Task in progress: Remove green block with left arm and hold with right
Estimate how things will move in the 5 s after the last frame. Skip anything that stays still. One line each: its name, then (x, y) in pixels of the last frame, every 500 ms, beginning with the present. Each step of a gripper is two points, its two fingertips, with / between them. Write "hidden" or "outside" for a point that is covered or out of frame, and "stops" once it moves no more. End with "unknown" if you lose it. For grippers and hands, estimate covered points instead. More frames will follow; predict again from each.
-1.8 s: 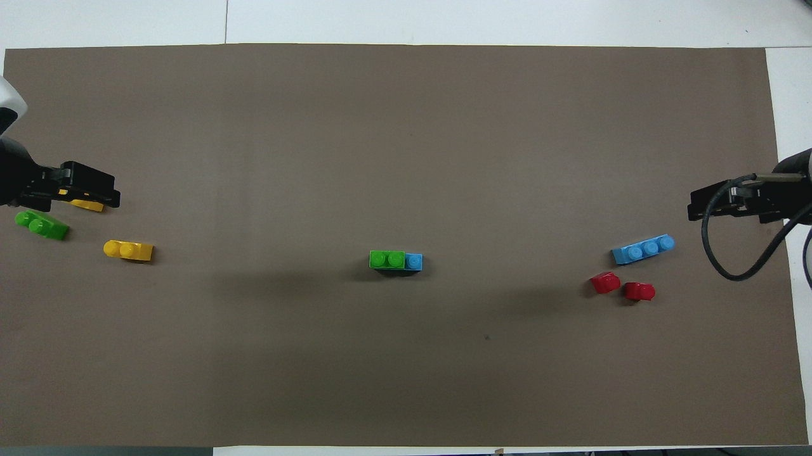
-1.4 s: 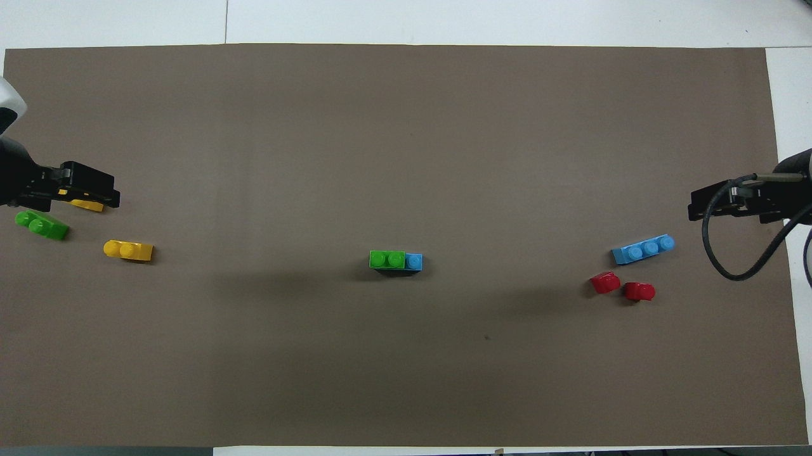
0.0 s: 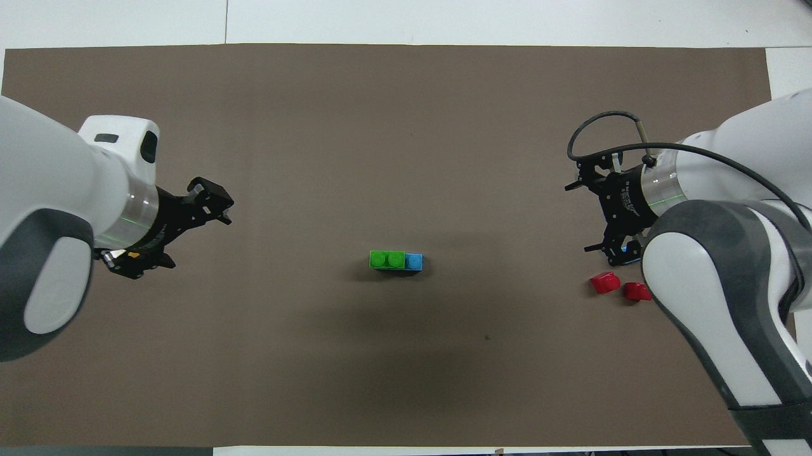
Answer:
robot's left gripper: (219, 218)/(166, 257) (267, 209)/(243, 266) (302, 223)/(293, 282) (338, 227)/(339, 281) (358, 228)/(359, 278) (365, 234)/(369, 282) (371, 237)/(375, 283) (373, 237)/(376, 283) (374, 237)/(377, 280) (374, 237)/(377, 279) (379, 255)/(380, 272)
robot's right gripper: (591, 245)/(572, 190) (534, 255)/(528, 202) (499, 264)/(494, 214) (463, 282)/(460, 233) (450, 285)/(447, 238) (435, 289)/(432, 244) (424, 293)/(422, 249) (420, 293)/(418, 250) (416, 280)/(414, 256) (414, 275)/(413, 259) (415, 273)/(415, 256)

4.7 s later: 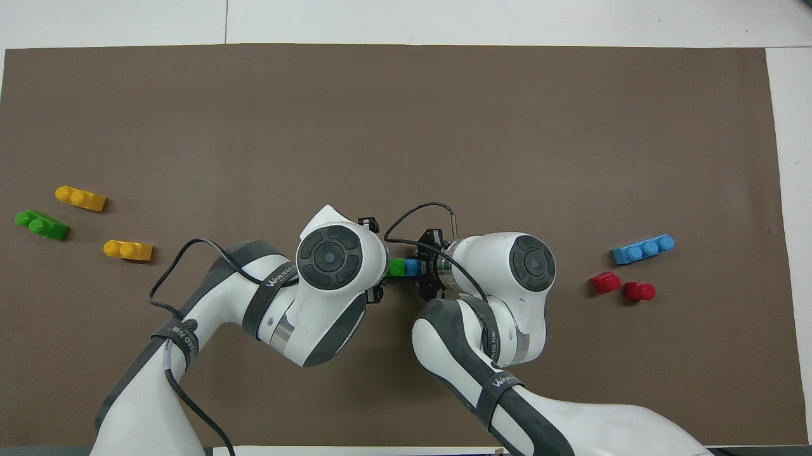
green block: (388, 267) (390, 264) (369, 250) (315, 230) (240, 213) (179, 211) (148, 210) (147, 200) (156, 194) (152, 196) (149, 198)
long blue block: (397, 269) (398, 266) (397, 267) (437, 239) (519, 206) (577, 203) (594, 209) stops
robot's left gripper: (374, 243)/(377, 275) (379, 255)/(379, 271) (367, 243)/(368, 260) (305, 220)/(305, 238) (231, 200)/(228, 218) (170, 196)/(163, 212) (145, 194)/(136, 210) (146, 183)/(138, 198) (155, 178)/(146, 192) (157, 178)/(145, 193) (161, 166)/(133, 200)
robot's right gripper: (414, 275)/(413, 259) (415, 273)/(415, 256) (416, 272)/(416, 255) (443, 251)/(441, 234) (536, 206)/(531, 188) (604, 208)/(599, 191) (607, 217)/(603, 202) (604, 215)/(600, 200) (602, 213)/(598, 198) (601, 213)/(597, 195) (610, 207)/(602, 174)

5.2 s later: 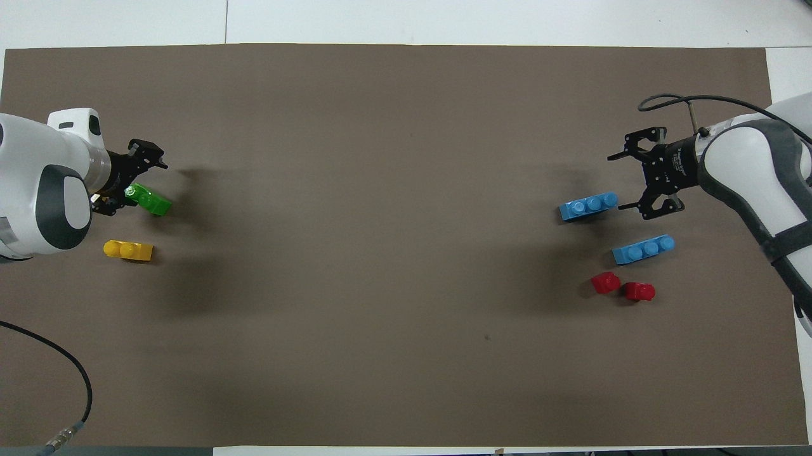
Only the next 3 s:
robot's left gripper: (159, 165)/(132, 199) (147, 156)/(116, 190) (131, 159)/(90, 187) (117, 171)/(64, 191) (96, 191)/(34, 204) (89, 213)/(23, 222) (82, 214)/(15, 216)
robot's right gripper: (619, 205)/(609, 162) (657, 207)/(639, 157) (710, 207)/(667, 167) (756, 212)/(688, 200) (768, 202)/(699, 201) stops

